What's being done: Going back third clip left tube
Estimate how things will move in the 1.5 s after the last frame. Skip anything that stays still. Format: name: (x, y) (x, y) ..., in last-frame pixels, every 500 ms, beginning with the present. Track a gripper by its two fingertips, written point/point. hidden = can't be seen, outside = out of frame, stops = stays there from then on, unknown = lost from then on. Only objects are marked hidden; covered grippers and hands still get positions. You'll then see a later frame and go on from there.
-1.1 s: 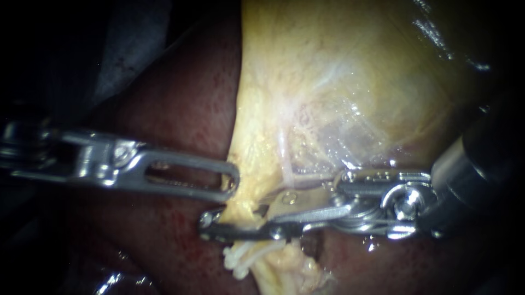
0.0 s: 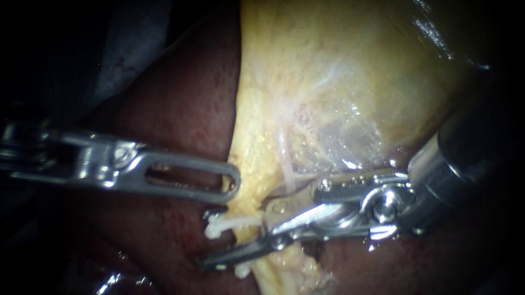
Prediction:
right gripper: (206, 214)/(197, 264) (230, 208)/(218, 257) (300, 189)/(299, 240) (366, 153)/(375, 209)

